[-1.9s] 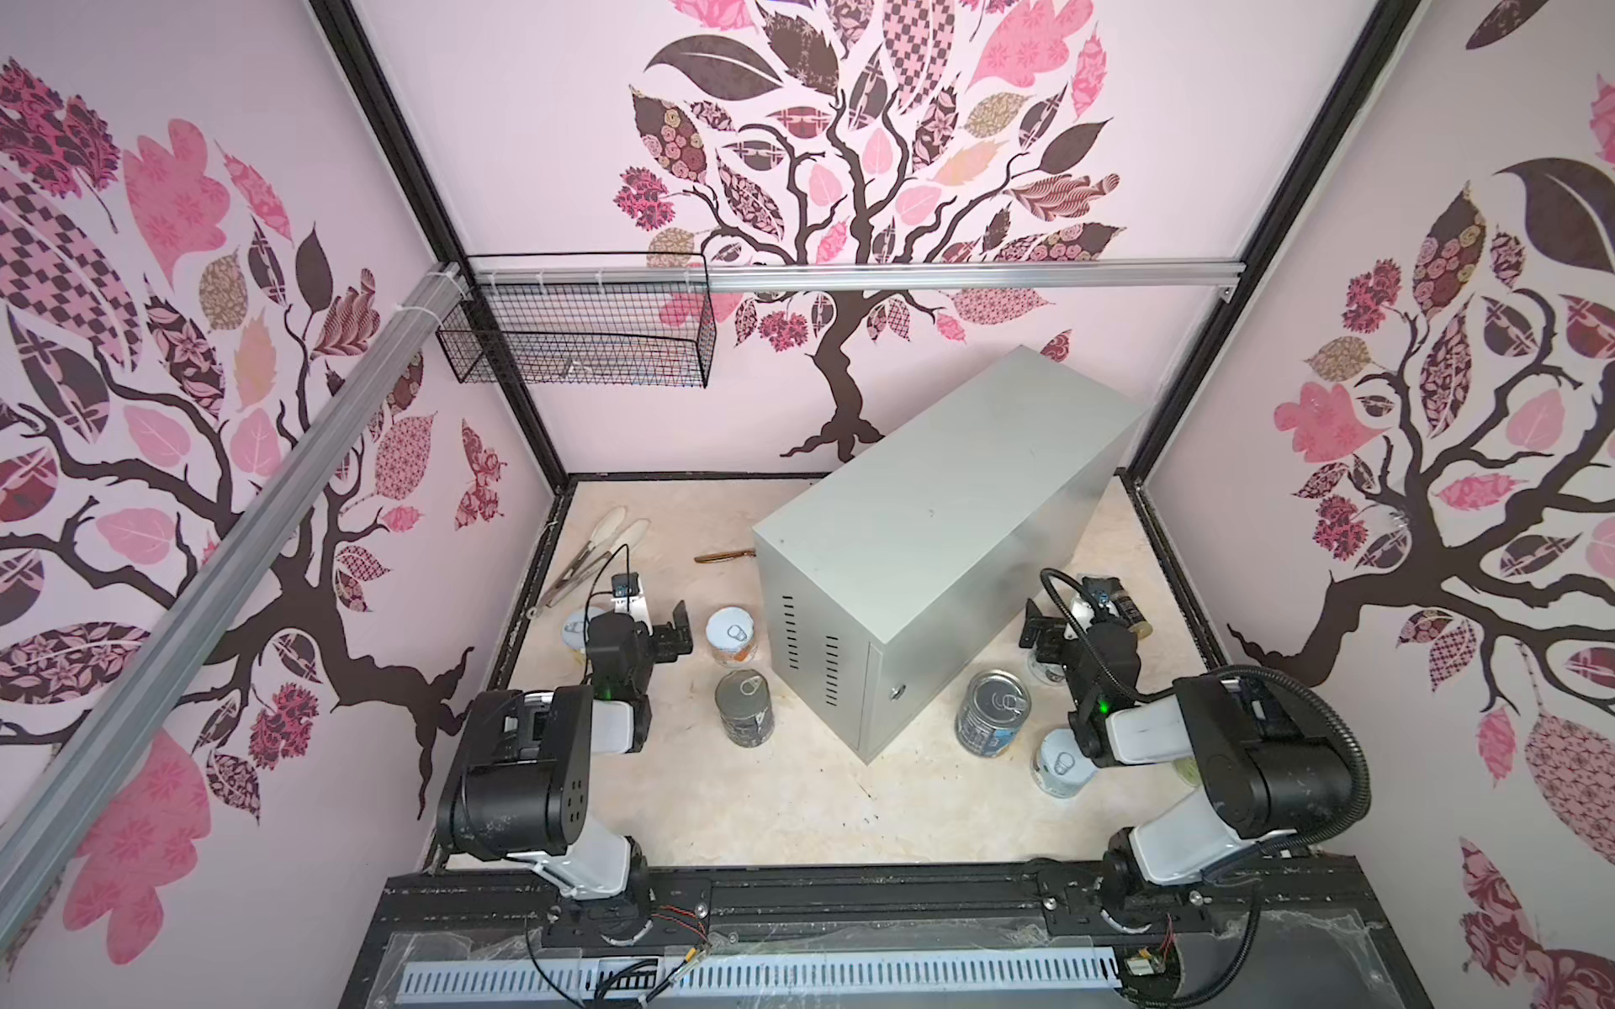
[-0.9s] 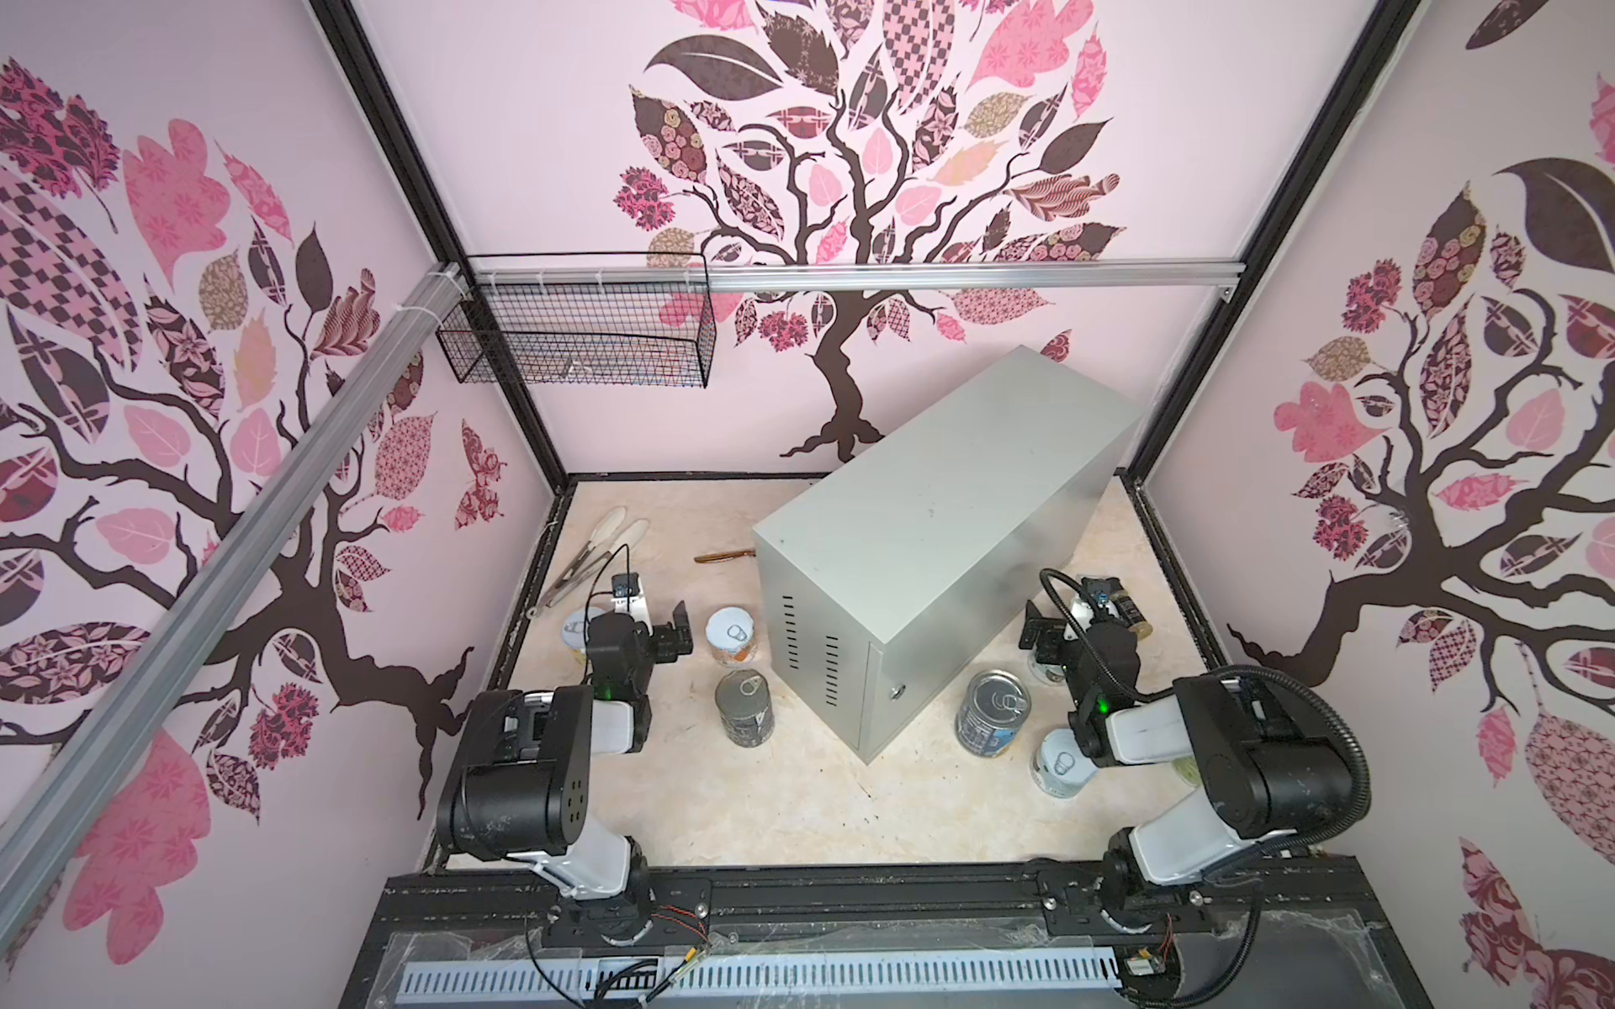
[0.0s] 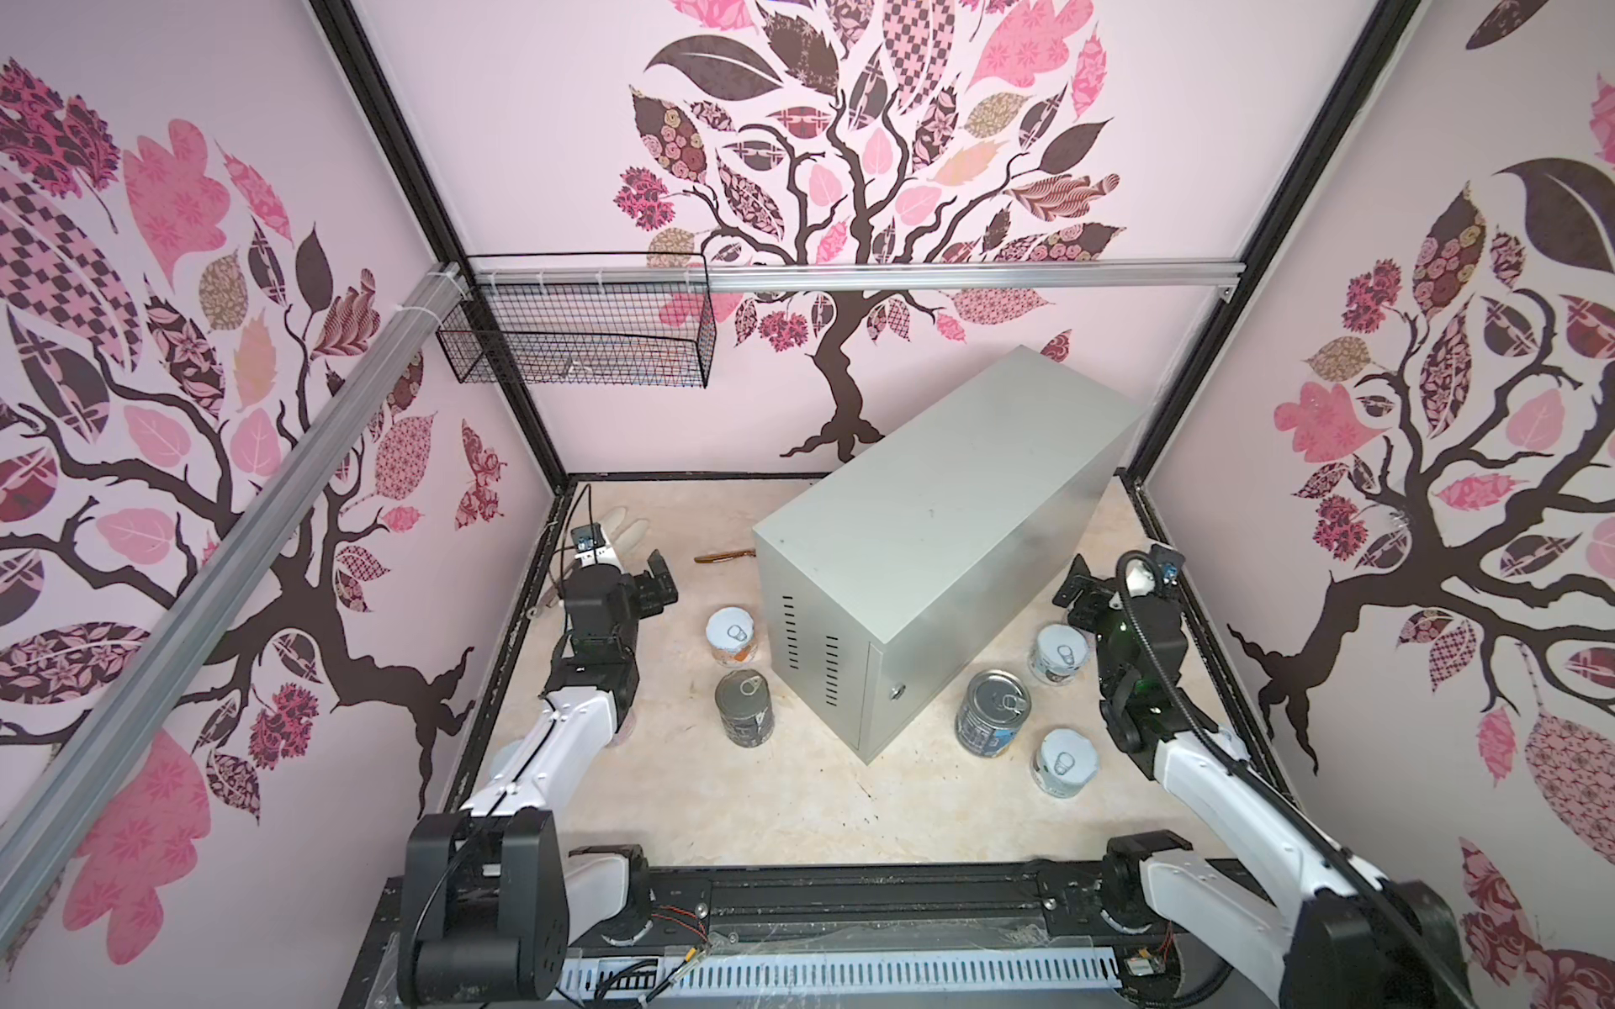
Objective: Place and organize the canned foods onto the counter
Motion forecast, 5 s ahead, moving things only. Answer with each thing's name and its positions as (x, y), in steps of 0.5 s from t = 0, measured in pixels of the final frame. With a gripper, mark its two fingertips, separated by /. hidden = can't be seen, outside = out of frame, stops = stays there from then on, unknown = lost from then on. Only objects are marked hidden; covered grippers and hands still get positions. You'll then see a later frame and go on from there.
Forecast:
robot's left gripper: (596, 569)/(658, 552) (609, 597)/(670, 574) (689, 666)/(753, 661) (684, 690)/(749, 687) stops
robot's right gripper: (1077, 558)/(1143, 581) (1064, 578)/(1121, 602) (1002, 659)/(1061, 664) (960, 713)/(1028, 707) (976, 710)/(1043, 714) (959, 715)/(1024, 713) (957, 704)/(1021, 705) stops

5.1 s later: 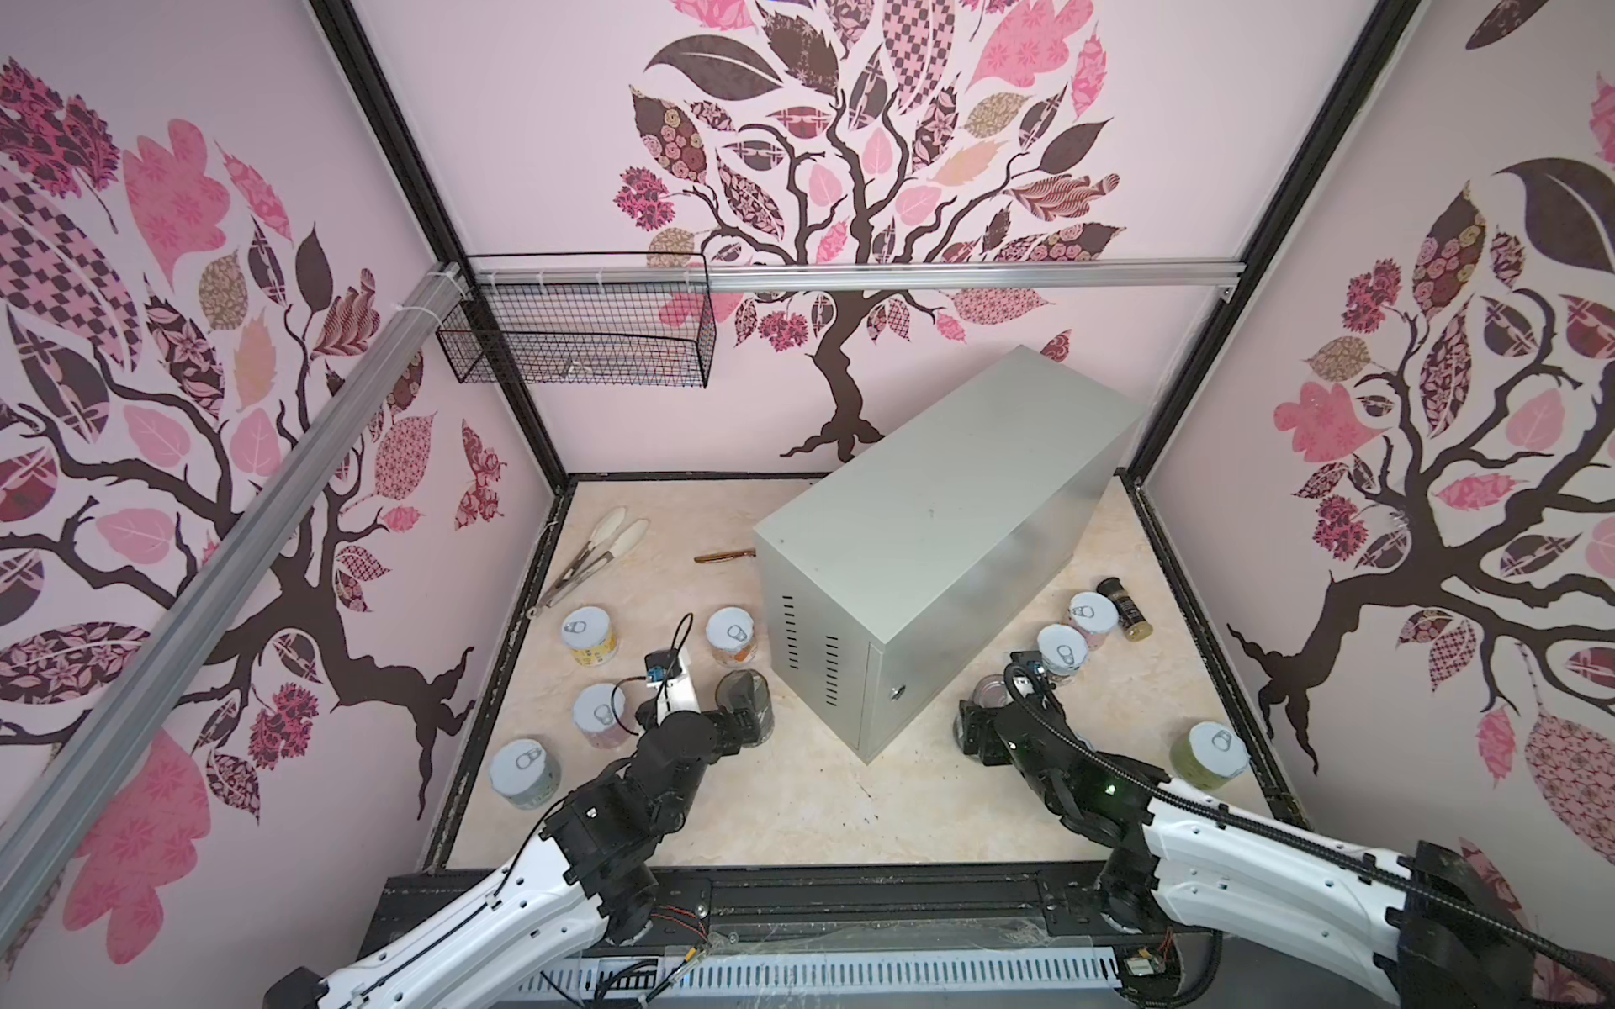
large blue-label can: (992, 716) (994, 716) (999, 686) (1027, 646) (1045, 571) (1049, 506) (993, 477) (977, 463) (972, 452) stops
robot's left gripper: (689, 687)/(753, 680) (693, 679)/(757, 673) (707, 657)/(773, 658) (703, 647)/(772, 654) (724, 639)/(794, 657) (722, 642)/(791, 666) stops
robot's right gripper: (961, 705)/(1017, 702) (964, 705)/(1021, 700) (968, 666)/(1029, 656) (995, 631)/(1062, 614) (1020, 586)/(1094, 564) (1008, 484)/(1090, 458) (945, 462)/(1018, 440) (938, 442)/(1005, 429) (929, 429)/(1003, 415) (947, 437)/(1021, 423) (936, 447)/(1006, 434)

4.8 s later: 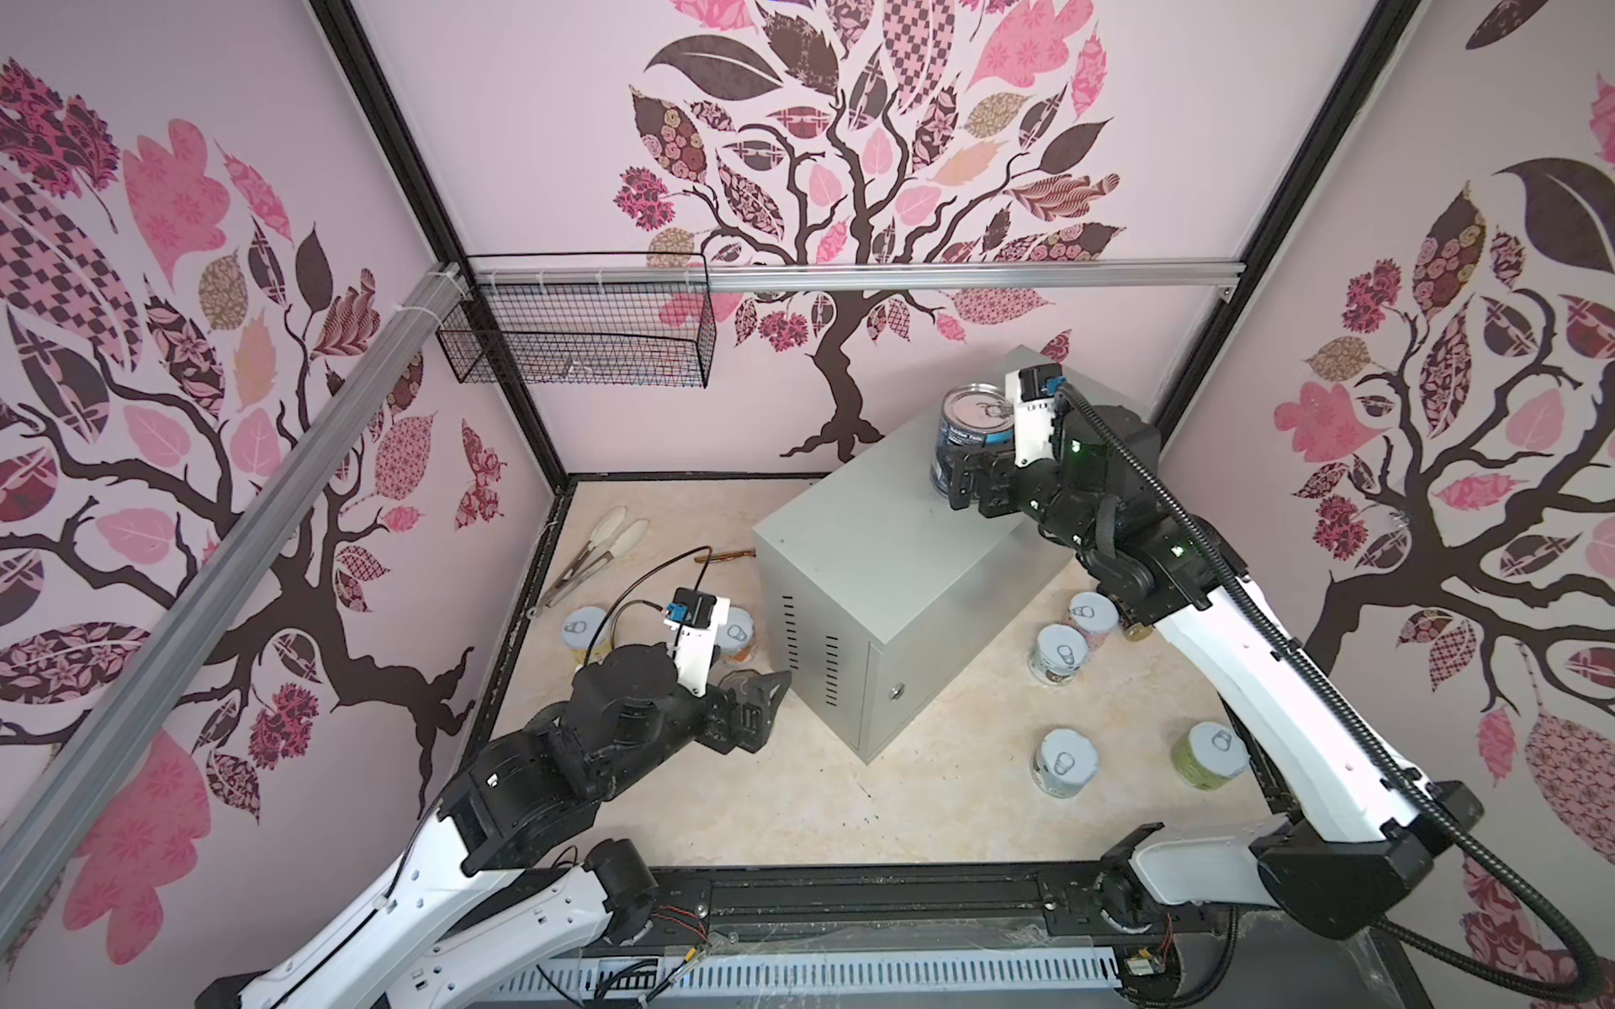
large blue-label can: (972, 444) (969, 444) (966, 441) (966, 441) (995, 428) (1025, 414) (1022, 371) (1022, 354) stops
robot's left gripper: (725, 651)/(791, 679) (719, 648)/(787, 675) (723, 646)/(791, 674) (726, 646)/(794, 673) (707, 652)/(776, 679) (688, 647)/(760, 673) (672, 635)/(747, 658) (676, 641)/(749, 663) (678, 640)/(751, 661) (680, 644)/(753, 662) (681, 662)/(752, 670)
robot's right gripper: (939, 451)/(1010, 438) (934, 438)/(1004, 425) (929, 429)/(997, 417) (933, 425)/(995, 414) (941, 423)/(1004, 413) (997, 390)/(1062, 391) (999, 348)/(1062, 350) (995, 330)/(1056, 330) (989, 336)/(1057, 334) (998, 354)/(1068, 353) (1068, 366)/(1147, 375)

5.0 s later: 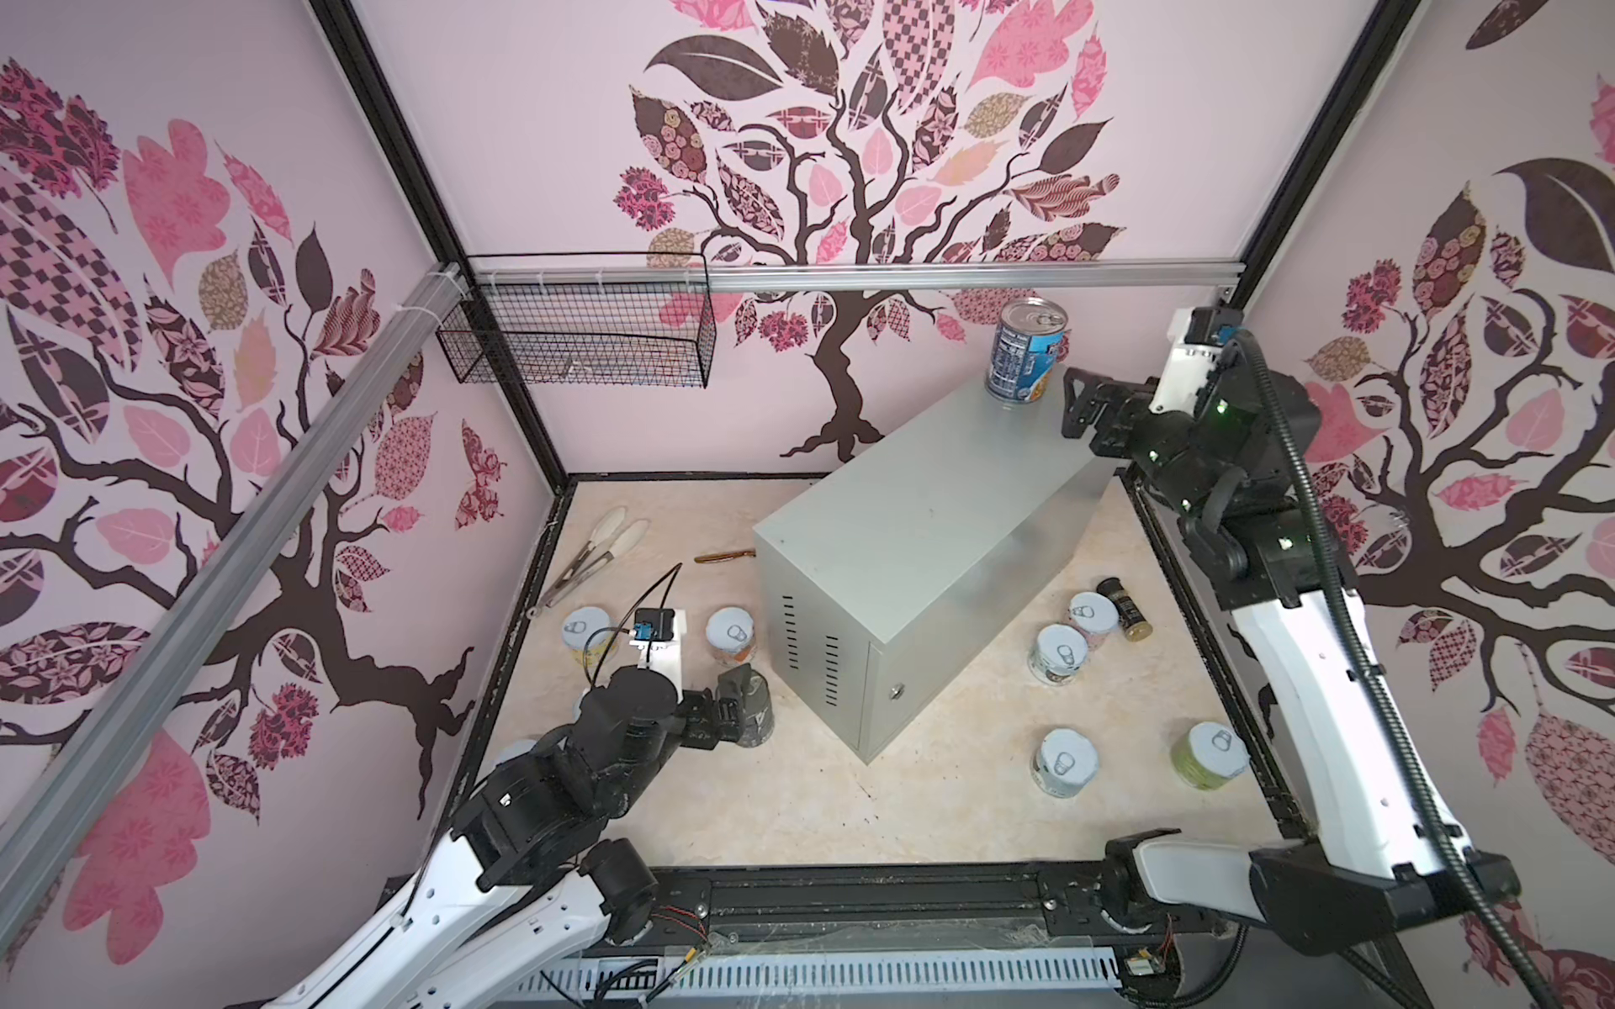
tall dark navy can: (744, 706) (744, 706) (744, 706) (745, 706) (749, 704) (754, 700) (743, 702) (727, 704) (715, 682) (718, 638) (748, 592)
robot's left gripper: (680, 663)/(751, 671) (701, 692)/(769, 696) (714, 692)/(779, 694) (710, 695)/(772, 693) (715, 701)/(777, 699) (720, 697)/(780, 693) (728, 695)/(771, 692) (707, 706)/(753, 705) (698, 672)/(747, 671) (694, 620)/(749, 633) (722, 580)/(776, 608)
robot's right gripper: (1070, 373)/(1147, 382) (1065, 513)/(1129, 526) (1057, 589)/(1107, 609) (1050, 600)/(1097, 619) (1044, 595)/(1090, 613) (1033, 599)/(1078, 615) (1033, 602)/(1077, 616) (1025, 606)/(1066, 620) (1016, 610)/(1057, 624) stops

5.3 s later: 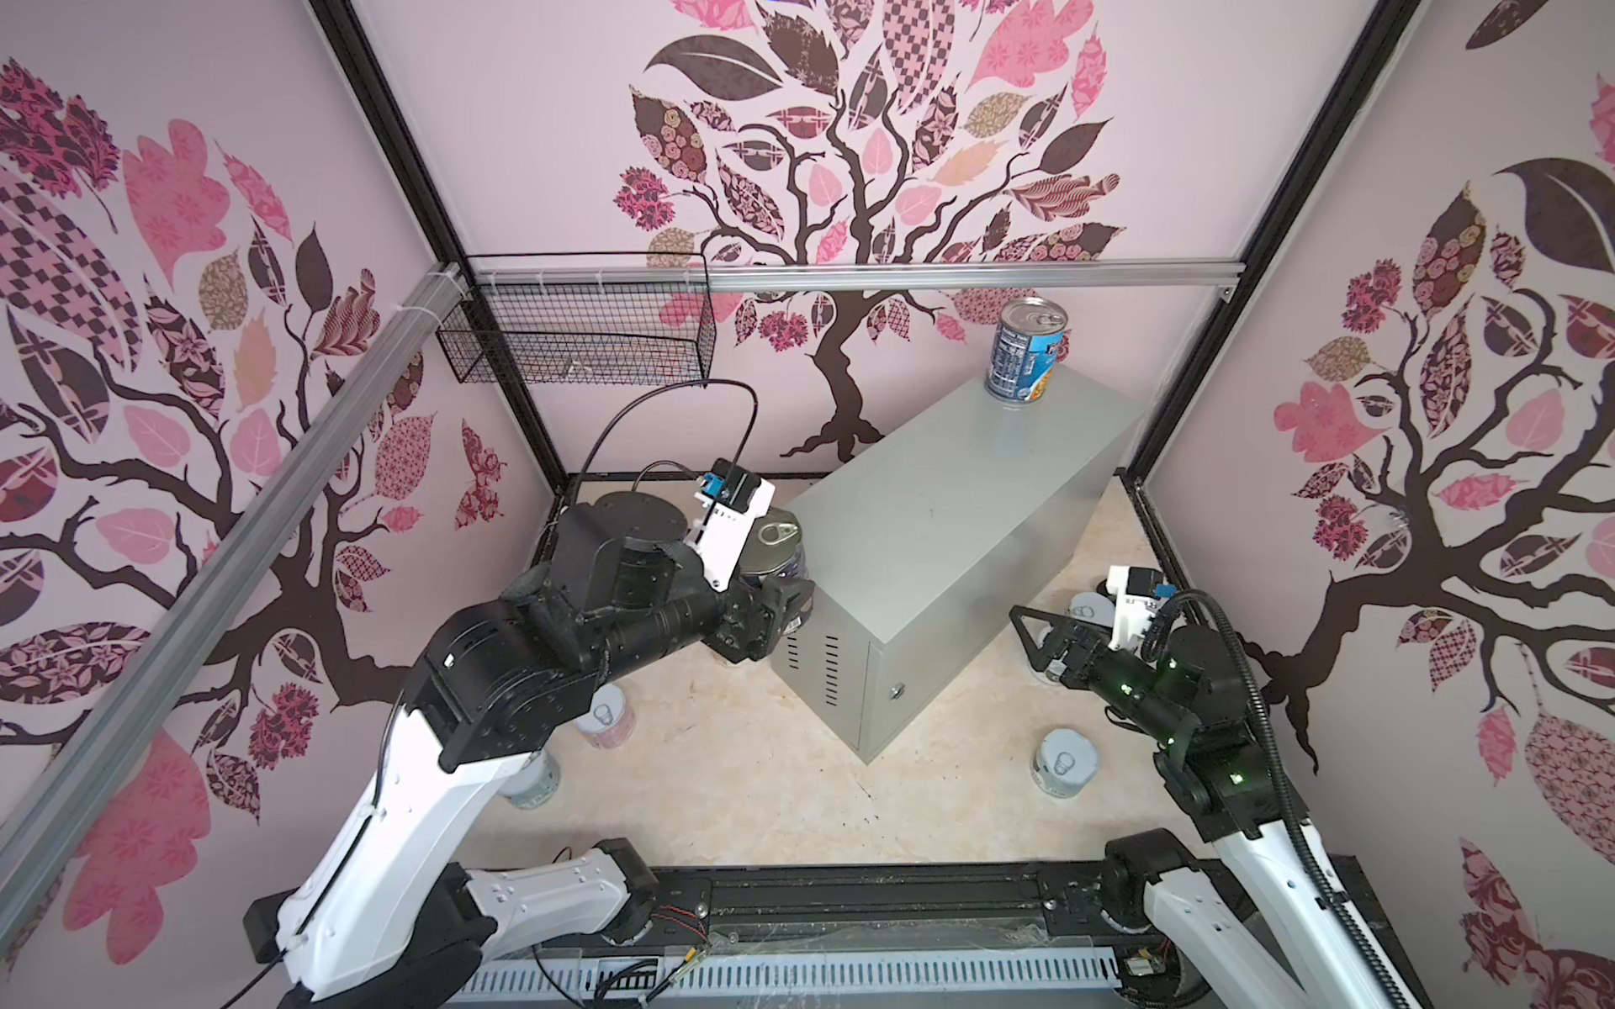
tall dark navy can: (775, 568) (850, 517) (926, 499) (968, 474) (990, 465) stops
robot's left gripper: (752, 552)/(805, 584) (828, 501)/(878, 534) (902, 481)/(948, 510) (946, 451)/(991, 479) (965, 441)/(1014, 474) (971, 422)/(1034, 466) (928, 380)/(1003, 433) (830, 476)/(903, 521) (763, 555)/(833, 592) (726, 621)/(793, 651) (729, 637)/(795, 665)
robot's right gripper: (1011, 611)/(1050, 619) (1015, 615)/(1053, 619) (1018, 613)/(1058, 620) (999, 625)/(1039, 630) (996, 628)/(1036, 633) (1003, 629)/(1043, 634) (1032, 607)/(1079, 608) (1032, 561)/(1087, 558) (1003, 527)/(1062, 519) (980, 481)/(1042, 468) (959, 460)/(1020, 447)

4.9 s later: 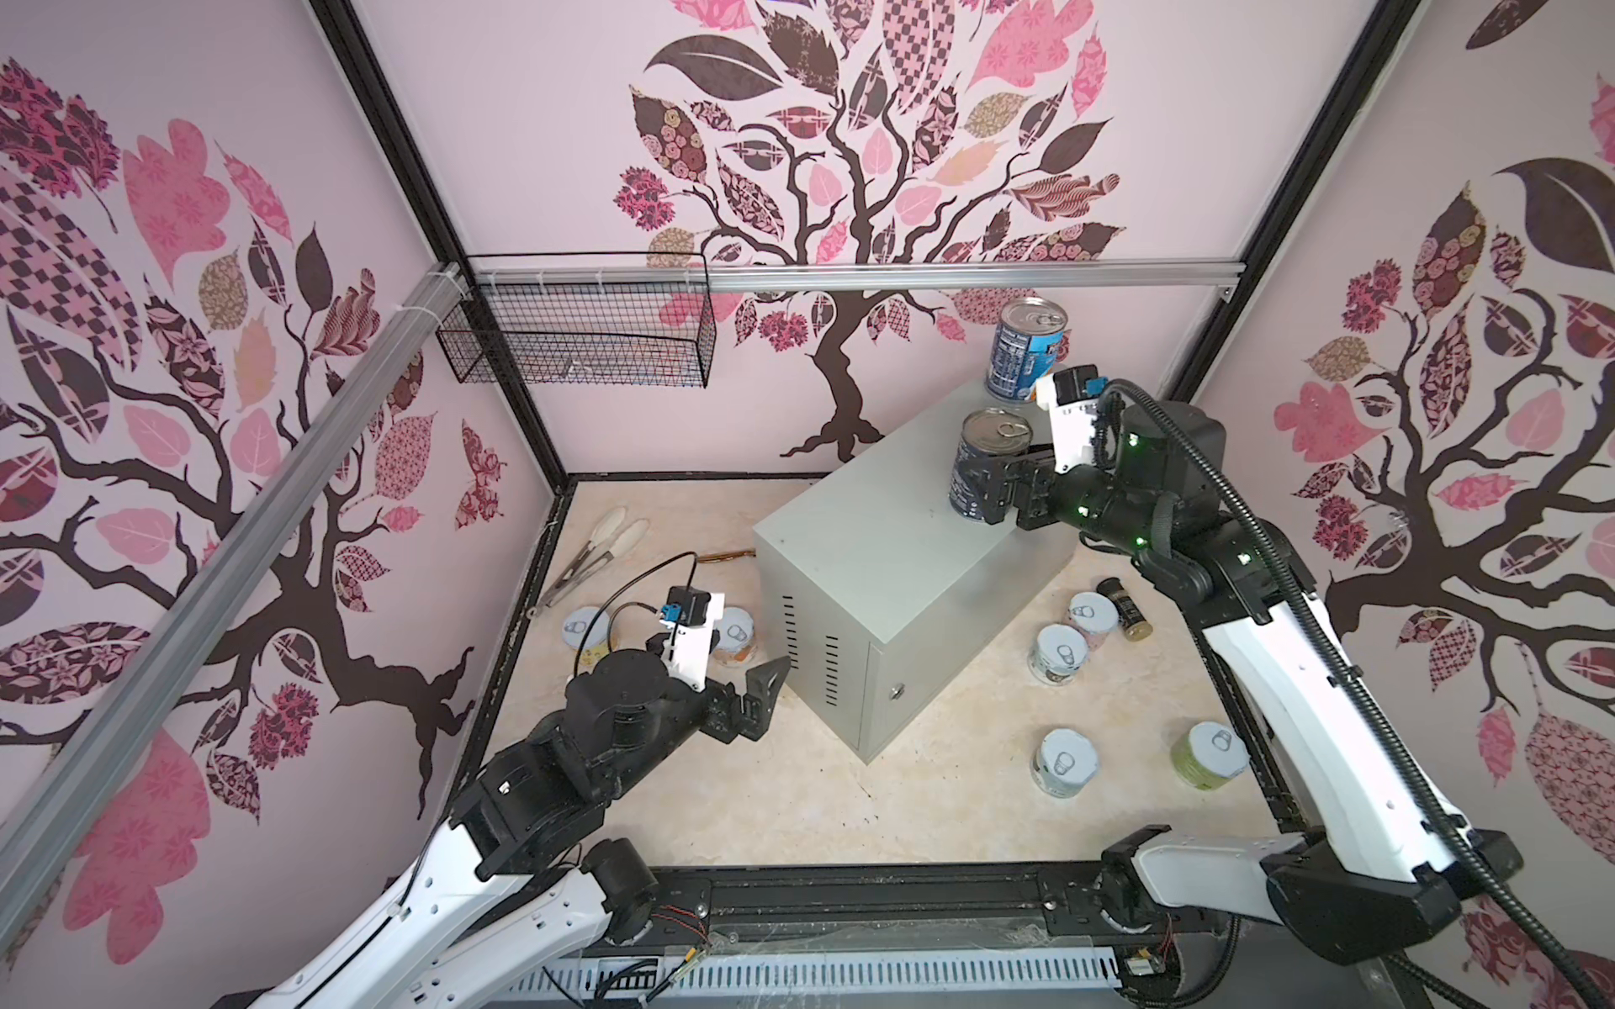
tall dark navy can: (989, 467) (989, 459) (1002, 449) (1041, 418) (1072, 393) (1079, 379) stops
robot's left gripper: (724, 636)/(791, 663) (735, 642)/(799, 672) (736, 643)/(799, 673) (738, 646)/(801, 677) (742, 648)/(804, 681) (747, 649)/(807, 682) (748, 649)/(809, 682) (748, 649)/(809, 682) (736, 647)/(799, 678) (692, 655)/(761, 680) (692, 670)/(763, 685)
robot's right gripper: (961, 466)/(1023, 452) (961, 452)/(1014, 441) (975, 440)/(1032, 431) (1038, 401)/(1097, 405) (1052, 376)/(1110, 381) (1062, 363)/(1119, 369) (1056, 360)/(1116, 366) (1057, 350)/(1131, 358) (1135, 333)/(1219, 357) (1154, 435)/(1237, 467) (1068, 594)/(1138, 624)

